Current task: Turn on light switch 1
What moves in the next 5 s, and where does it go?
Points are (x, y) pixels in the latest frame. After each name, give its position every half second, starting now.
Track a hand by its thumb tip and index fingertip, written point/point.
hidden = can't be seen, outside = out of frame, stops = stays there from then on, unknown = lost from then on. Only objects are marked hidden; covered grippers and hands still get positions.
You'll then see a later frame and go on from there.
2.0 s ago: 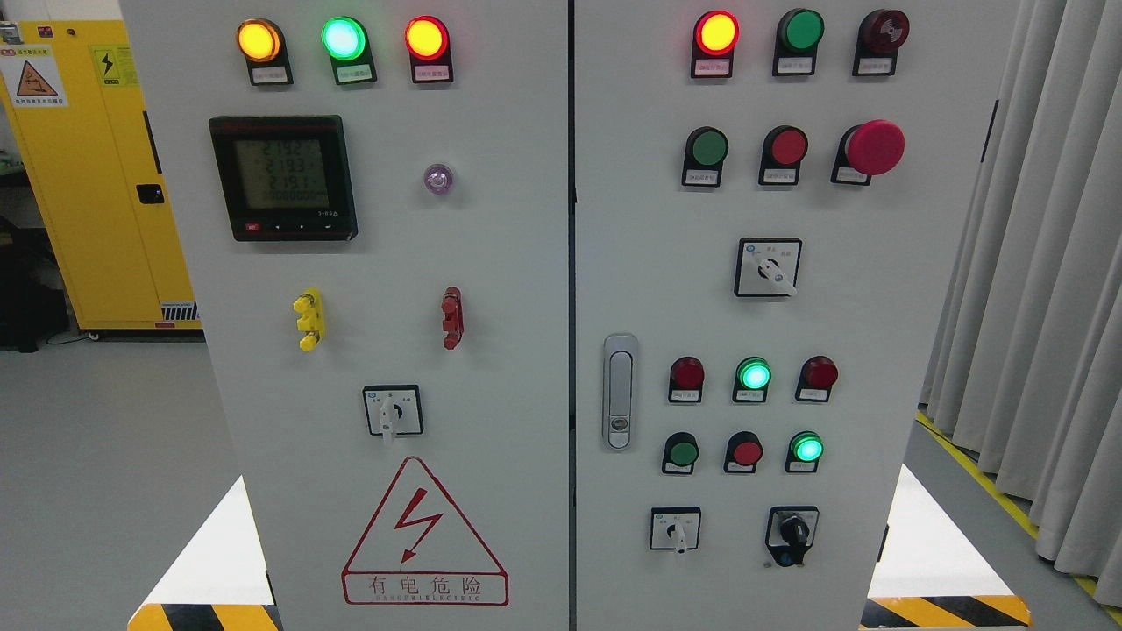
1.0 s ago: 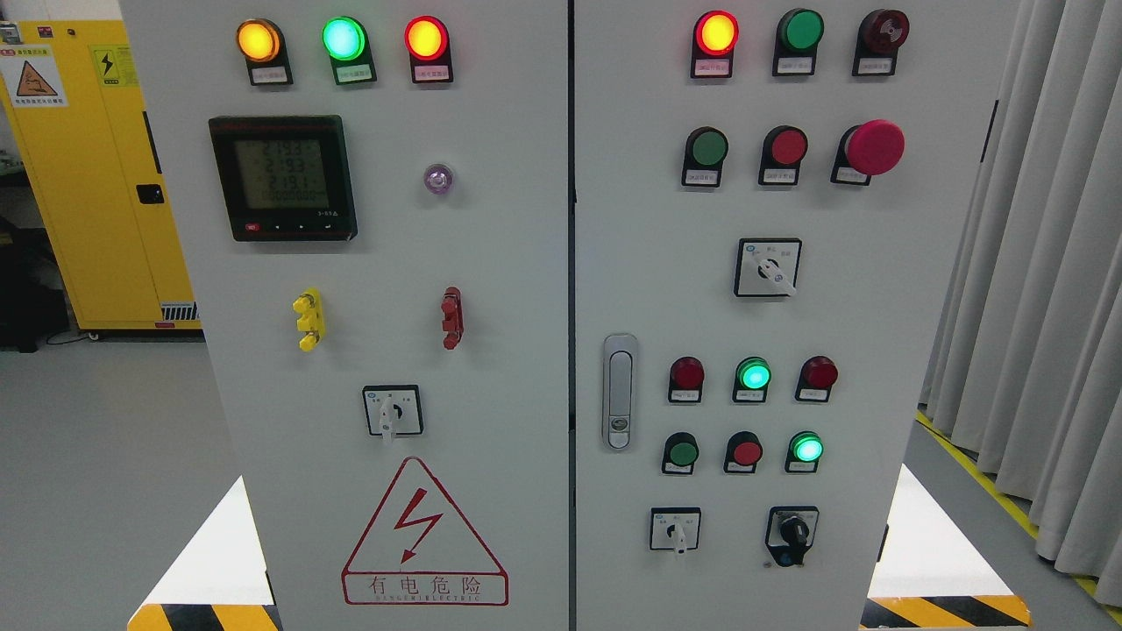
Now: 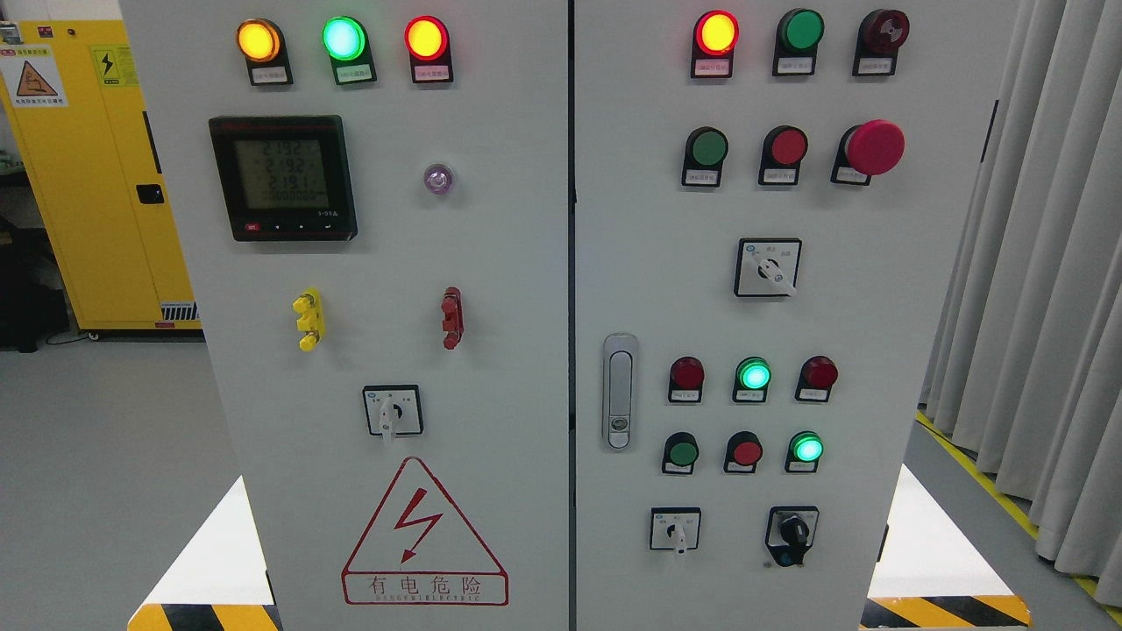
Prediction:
grey five-fingered robot hand: outside outside outside outside (393, 608)/(368, 606) (396, 559)/(370, 561) (402, 518)/(374, 523) (406, 484)/(375, 493) (407, 456)/(376, 468) (407, 438)/(377, 450) (404, 426)/(377, 440)

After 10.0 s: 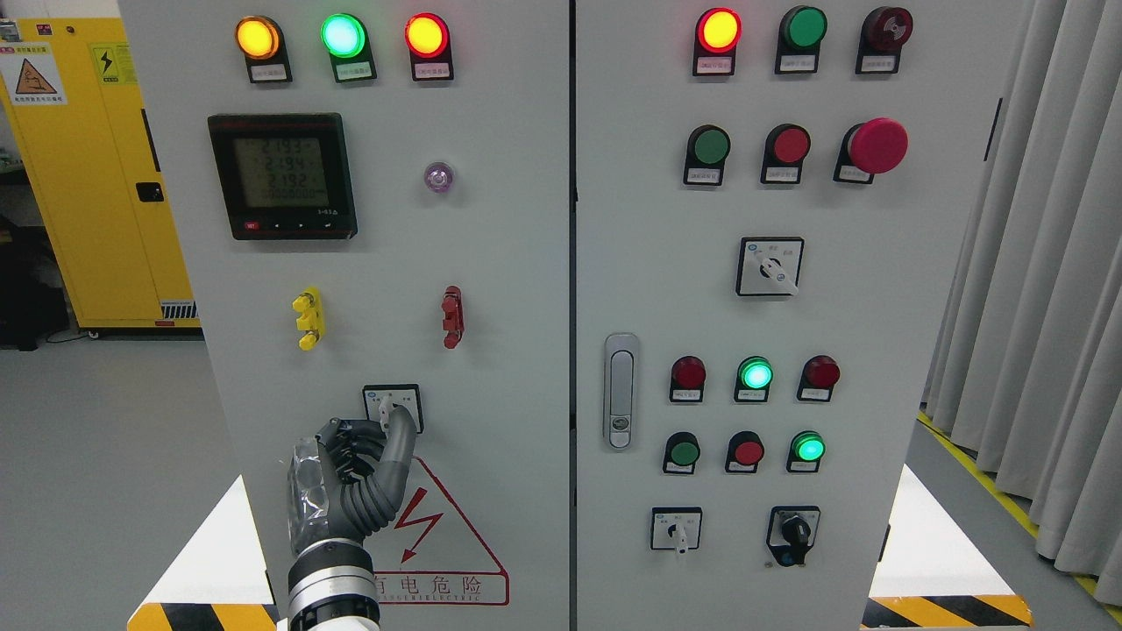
grey five-fingered robot hand: (398, 408)/(380, 429) (395, 408)/(380, 429) (393, 407)/(379, 429) (393, 406)/(379, 430) (398, 403)/(379, 430) (404, 401)/(379, 431) (407, 409)/(382, 440) (392, 479)/(373, 500) (356, 615)/(340, 613) outside outside

